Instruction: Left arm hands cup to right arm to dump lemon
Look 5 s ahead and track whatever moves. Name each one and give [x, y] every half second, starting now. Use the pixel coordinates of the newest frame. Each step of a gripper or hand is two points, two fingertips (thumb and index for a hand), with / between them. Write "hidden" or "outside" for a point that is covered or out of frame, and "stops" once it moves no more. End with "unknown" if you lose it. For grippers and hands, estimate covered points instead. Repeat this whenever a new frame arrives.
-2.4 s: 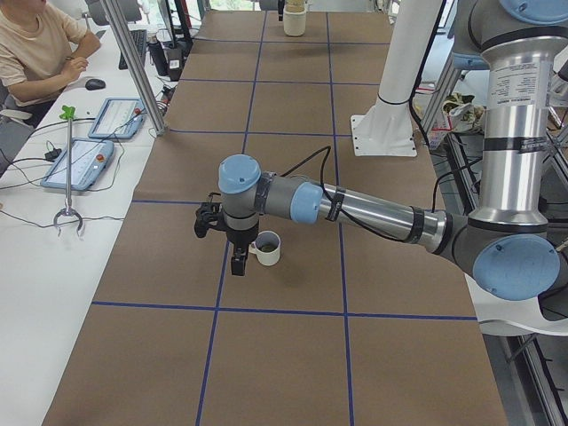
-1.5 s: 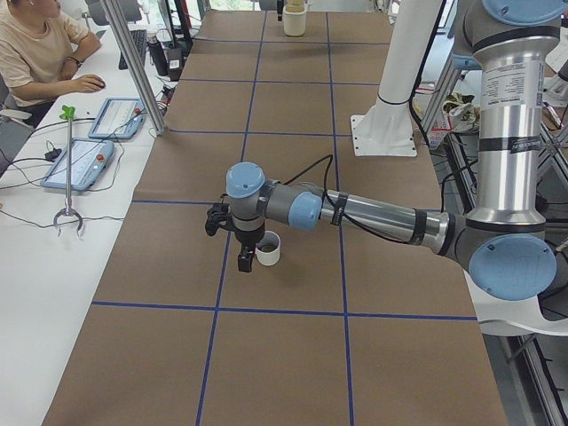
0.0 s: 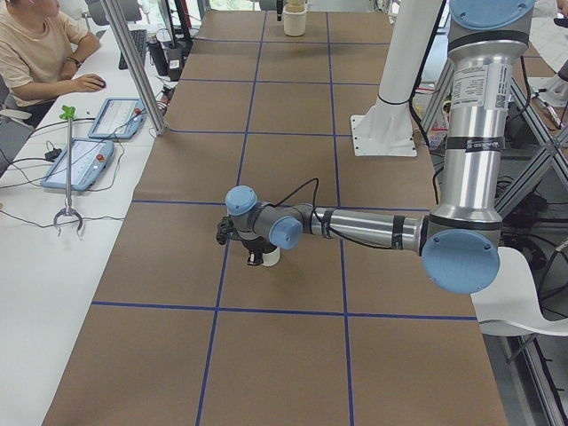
white mug: [268, 249] [255, 215] [247, 183] [250, 154] [254, 125] [256, 101] [262, 100] [269, 98] [275, 96] [277, 95] [279, 94]
hand on the right: [62, 75]/[59, 82] [62, 75]/[59, 82] [68, 71]/[66, 77] [84, 59]/[86, 63] [101, 47]/[106, 49] [113, 38]/[120, 39] stops
robot's left gripper: [261, 263]/[263, 254] [262, 232]/[262, 231] [253, 186]/[253, 185] [258, 145]/[258, 144] [262, 115]/[262, 115] [262, 103]/[262, 102] [267, 100]/[266, 100] [276, 99]/[276, 98] [283, 96]/[282, 95] [286, 93]/[285, 93] [288, 92]/[287, 91]
robot's right gripper: [279, 21]/[279, 15] [279, 21]/[279, 15] [276, 31]/[275, 26] [273, 52]/[269, 49] [276, 73]/[268, 69] [291, 93]/[283, 86] [292, 99]/[285, 89] [287, 98]/[282, 87] [284, 98]/[278, 87] stops

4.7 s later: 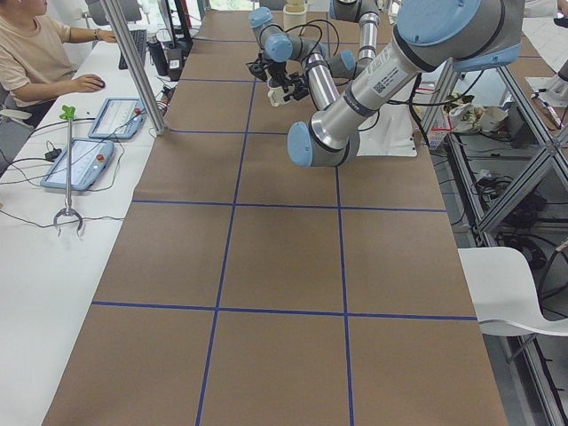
white mug: [279, 94] [279, 94] [280, 91] [280, 85] [274, 66] hidden hidden hidden hidden hidden hidden
hand on the right: [113, 39]/[120, 40] [113, 39]/[120, 40] [113, 39]/[120, 40] [113, 39]/[120, 40] [113, 39]/[120, 40] [113, 39]/[120, 40] [113, 39]/[120, 40] [113, 39]/[120, 40] [113, 38]/[118, 36] [113, 36]/[115, 29] [113, 37]/[116, 30]
robot's left gripper: [287, 93]/[286, 92] [288, 91]/[287, 91] [291, 87]/[283, 82] [286, 73]/[272, 62] [282, 74]/[267, 63] [282, 75]/[267, 64] stops
robot's right gripper: [282, 99]/[277, 88] [282, 99]/[277, 88] [280, 99]/[276, 89] [279, 96]/[275, 86] [274, 71]/[272, 64] [266, 40]/[266, 36] [274, 19]/[276, 18] [286, 6]/[288, 11] outside/[291, 8] outside/[289, 7] outside/[290, 4]

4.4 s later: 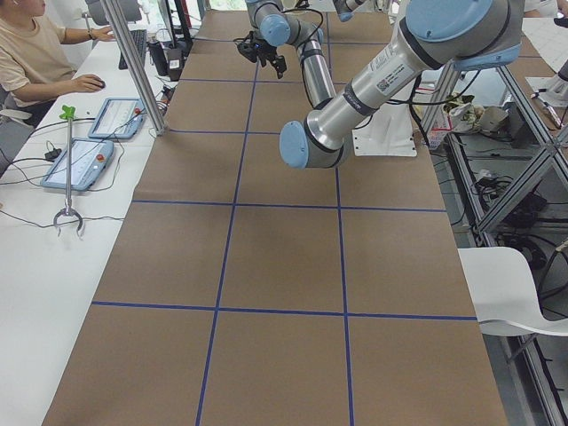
white mug: hidden hidden hidden hidden hidden hidden [243, 15] [248, 53] [257, 79] [265, 86] [266, 87]
robot's left gripper: [280, 79]/[265, 68] [280, 78]/[265, 67] [279, 79]/[264, 67] [278, 79]/[264, 68] [277, 80]/[263, 69] [276, 81]/[262, 69] [273, 80]/[259, 68] [268, 80]/[255, 68] [260, 75]/[247, 62] [258, 72]/[246, 60] [266, 80]/[255, 70]
robot's right gripper: outside/[289, 7] outside/[290, 4] outside/[294, 2] outside outside/[290, 0] outside/[269, 5] [241, 13]/[248, 27] [239, 60]/[246, 63] [257, 87]/[260, 78] [264, 94]/[267, 82] [264, 94]/[266, 83]

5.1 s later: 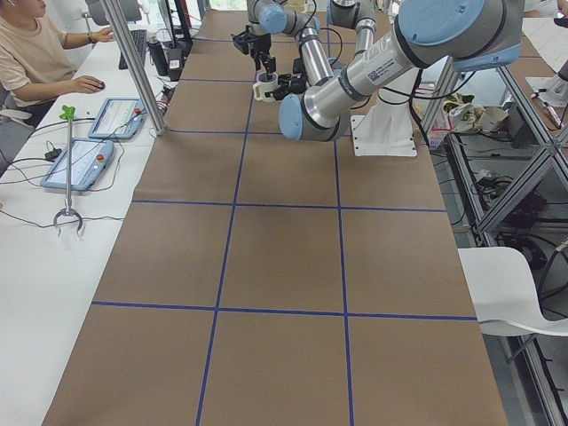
white mug: [266, 87] [266, 86] [265, 85] [264, 84] [264, 84] [264, 83] [264, 82] [266, 84] [269, 87] [271, 91] [271, 117]
robot's left gripper: [269, 80]/[259, 71] [274, 79]/[265, 71] [276, 80]/[269, 74] [276, 80]/[270, 75] [275, 80]/[270, 76] [275, 81]/[270, 78] [274, 81]/[271, 79] [273, 79]/[272, 78] [273, 74]/[273, 74] [274, 75]/[273, 75] [279, 119]/[279, 118]

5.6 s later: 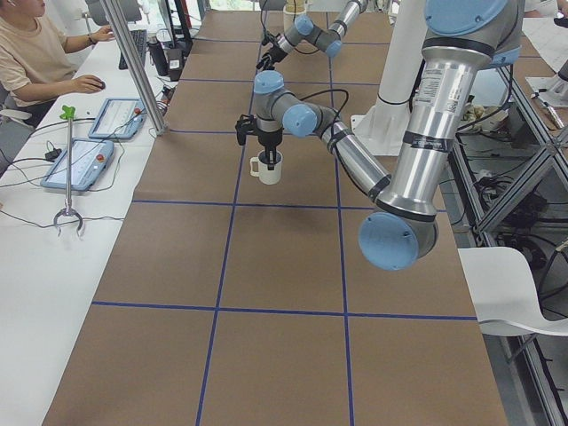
white mug: [269, 168] [271, 193] [273, 219] [275, 236] [277, 241] [278, 241] [278, 241] [278, 241] [278, 241] [278, 241] hidden
robot's left gripper: [270, 172]/[270, 171] [269, 216]/[269, 215] [272, 231]/[272, 230] [273, 238]/[273, 236] [269, 226]/[269, 208] [259, 234]/[261, 210] [250, 275]/[256, 246] [253, 287]/[259, 256] [259, 300]/[262, 269] [265, 310]/[266, 278] [276, 310]/[276, 278]
robot's right gripper: [257, 78]/[256, 68] [262, 71]/[261, 61] [263, 67]/[262, 57] [264, 66]/[262, 57] [264, 57]/[263, 48] [269, 29]/[268, 21] [281, 4]/outside [286, 1]/outside stops

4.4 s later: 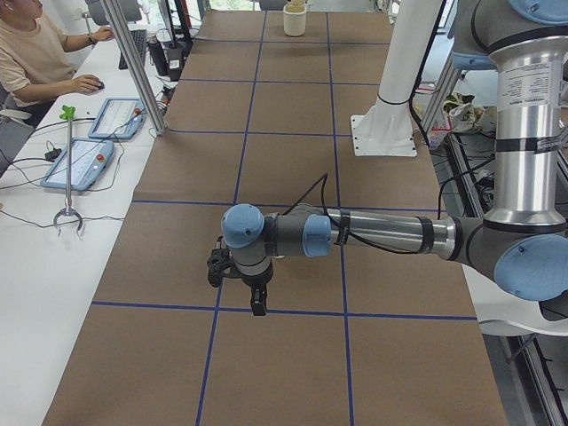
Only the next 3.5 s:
hand on the left: [93, 78]/[103, 83] [93, 78]/[102, 83] [93, 78]/[102, 83] [88, 82]/[94, 77] [62, 57]/[68, 52] [35, 31]/[41, 26] [24, 43]/[29, 42] [34, 104]/[37, 110]
hand on the right: [112, 36]/[115, 30] [111, 36]/[115, 31] [111, 36]/[115, 31] [111, 36]/[115, 30] [111, 37]/[114, 31] [110, 37]/[114, 32] [107, 38]/[111, 33] [101, 41]/[106, 36]
robot's left gripper: [263, 309]/[265, 278] [276, 311]/[276, 279] [273, 305]/[274, 273] [270, 309]/[270, 276] [266, 308]/[267, 275] [267, 307]/[268, 275] [267, 313]/[268, 280] [264, 309]/[266, 276]
robot's right gripper: [289, 2]/outside [288, 2]/outside [287, 1]/outside [289, 3]/outside [290, 5]/outside [289, 6]/outside [287, 10]/[286, 2] [285, 12]/[284, 5]

